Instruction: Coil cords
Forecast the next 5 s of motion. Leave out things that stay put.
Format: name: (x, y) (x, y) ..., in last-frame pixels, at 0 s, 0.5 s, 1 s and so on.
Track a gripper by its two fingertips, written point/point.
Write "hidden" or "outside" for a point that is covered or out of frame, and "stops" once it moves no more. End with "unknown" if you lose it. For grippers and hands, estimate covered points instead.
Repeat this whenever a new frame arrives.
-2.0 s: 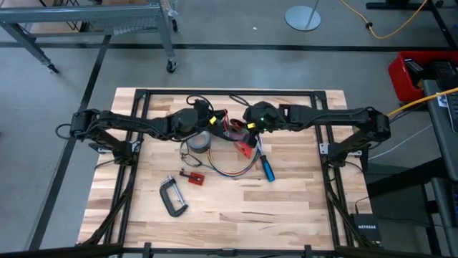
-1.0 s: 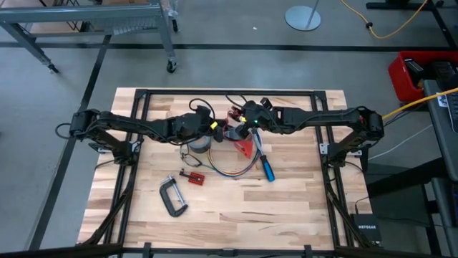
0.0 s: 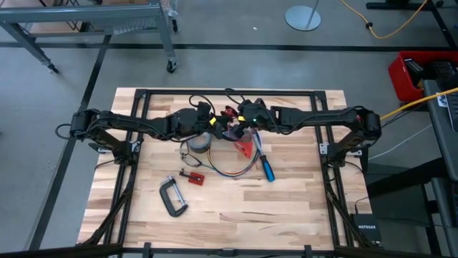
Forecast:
black spool of red wire: (228, 113) (224, 110) (225, 109) (231, 113) (236, 118) (243, 117) (244, 111) stops
robot's left gripper: (232, 118)/(232, 118) (231, 127)/(231, 127) (225, 125)/(225, 125) (224, 120)/(224, 120) (228, 120)/(228, 121) (226, 120)/(229, 124) (232, 124)/(235, 128) (241, 122)/(244, 128) (244, 126)/(246, 131) (246, 131)/(248, 136) (247, 131)/(248, 137)
robot's right gripper: (236, 115)/(236, 115) (230, 109)/(231, 109) (229, 109)/(229, 109) (242, 117)/(242, 117) (244, 123)/(244, 122) (249, 118)/(249, 118) (249, 111)/(249, 111) (245, 112)/(245, 111) stops

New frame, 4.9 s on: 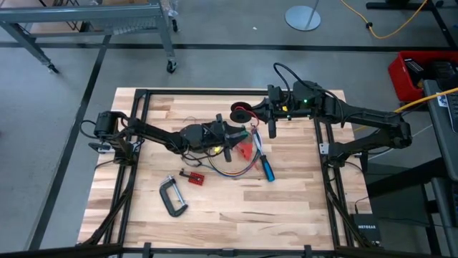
black spool of red wire: (241, 113) (239, 114) (239, 116) (239, 119) (240, 121) (240, 123) (248, 129) (255, 131) (257, 126) (251, 124) (240, 118)
robot's left gripper: (246, 129)/(248, 135) (247, 132)/(248, 138) (247, 133)/(248, 139) (247, 133)/(248, 139) (247, 135)/(248, 138) (245, 137)/(245, 137) (240, 137)/(240, 137) (234, 131)/(234, 131) (237, 125)/(237, 125) (240, 121)/(240, 121) (241, 125)/(241, 125)
robot's right gripper: (245, 112)/(245, 112) (242, 113)/(242, 113) (242, 115)/(242, 115) (242, 116)/(242, 116) (242, 115)/(242, 115) (244, 121)/(244, 121) (253, 129)/(253, 129) (262, 130)/(262, 130) (264, 126)/(264, 126) (258, 123)/(258, 123) (245, 119)/(246, 118)

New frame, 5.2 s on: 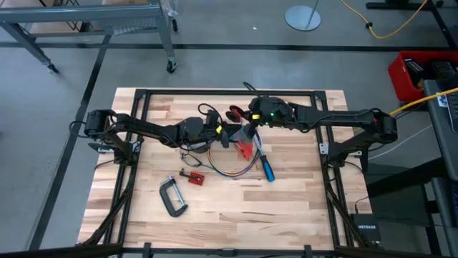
black spool of red wire: (235, 114) (236, 113) (238, 111) (240, 110) (242, 108) (242, 108) (238, 111) (233, 113) (233, 114) (242, 124) (255, 137)
robot's left gripper: (241, 126)/(241, 126) (239, 127)/(239, 127) (238, 124)/(238, 124) (237, 123)/(240, 126) (241, 130)/(243, 134) (244, 136)/(245, 141) (245, 136)/(247, 143) (245, 137)/(247, 143) (246, 139)/(246, 140) (243, 145)/(243, 145) (237, 151)/(237, 151)
robot's right gripper: (241, 114)/(241, 114) (240, 110)/(240, 110) (245, 110)/(245, 110) (247, 108)/(247, 108) (249, 106)/(249, 106) (246, 107)/(246, 107) (242, 111)/(242, 111) (236, 112)/(236, 112) (236, 112)/(236, 112) (246, 123)/(246, 123) (261, 136)/(261, 136)

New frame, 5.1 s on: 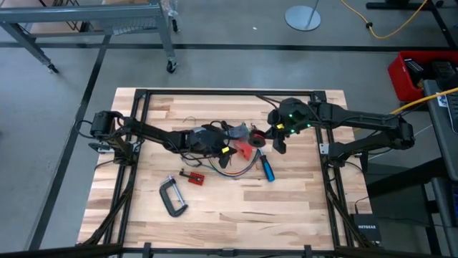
black spool of red wire: (258, 139) (263, 143) (258, 143) (250, 142) (239, 131) (235, 123) (237, 121) (238, 119) (240, 120) (242, 123) (243, 126)
robot's left gripper: (236, 151)/(236, 151) (236, 143)/(236, 143) (242, 136)/(242, 136) (244, 135)/(244, 135) (246, 136)/(246, 136) (245, 140)/(245, 140) (243, 137)/(243, 137) (242, 133)/(242, 133) (243, 131)/(243, 131) (242, 131)/(244, 133) (242, 137)/(244, 140)
robot's right gripper: (263, 138)/(263, 138) (269, 142)/(269, 142) (265, 142)/(265, 142) (256, 141)/(256, 141) (242, 130)/(242, 130) (236, 122)/(236, 122) (242, 120)/(242, 120) (245, 120)/(245, 119) (246, 121)/(246, 121) (248, 124)/(248, 123) (249, 124)/(249, 124)

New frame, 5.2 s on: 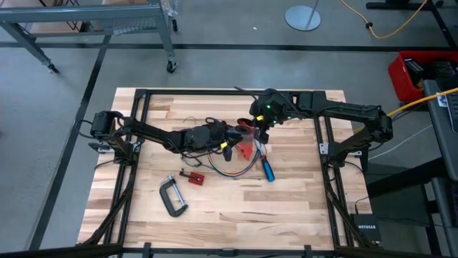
black spool of red wire: (244, 127) (243, 128) (239, 126) (237, 124) (236, 125) (235, 126) stops
robot's left gripper: (242, 136)/(243, 139) (241, 145)/(243, 149) (242, 145)/(244, 151) (243, 150)/(245, 157) (244, 149)/(246, 156) (245, 148)/(246, 155) (245, 148)/(246, 155) (245, 148)/(246, 155) (245, 148)/(246, 155) (245, 150)/(246, 152) (245, 152)/(245, 152)
robot's right gripper: (250, 125)/(250, 125) (252, 126)/(252, 126) (243, 124)/(243, 124) (243, 123)/(243, 123) (243, 123)/(243, 123) (238, 124)/(238, 123) stops

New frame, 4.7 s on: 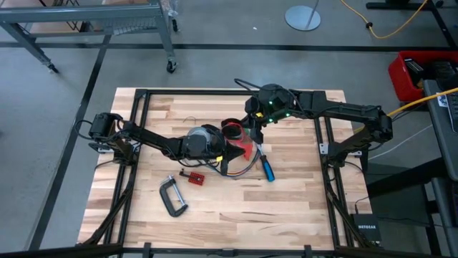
black spool of red wire: (232, 128) (236, 129) (244, 134) (247, 138) (244, 139) (243, 141) (240, 138) (240, 125) (240, 130) (240, 131) (240, 122)
robot's left gripper: (245, 151)/(245, 151) (243, 155)/(243, 155) (237, 157)/(237, 157) (231, 158)/(231, 158) (233, 157)/(233, 157) (232, 146)/(232, 146) (237, 138)/(237, 138) (240, 143)/(240, 143) (233, 141)/(233, 141) (232, 144)/(234, 146) (234, 156)/(237, 160)
robot's right gripper: (238, 126)/(238, 126) (240, 124)/(240, 124) (255, 133)/(255, 133) (258, 135)/(258, 135) (248, 136)/(248, 136) (248, 141)/(248, 140) (246, 137)/(246, 137) (246, 124)/(246, 123) (246, 130)/(246, 130) (245, 132)/(245, 132) (248, 117)/(248, 116)

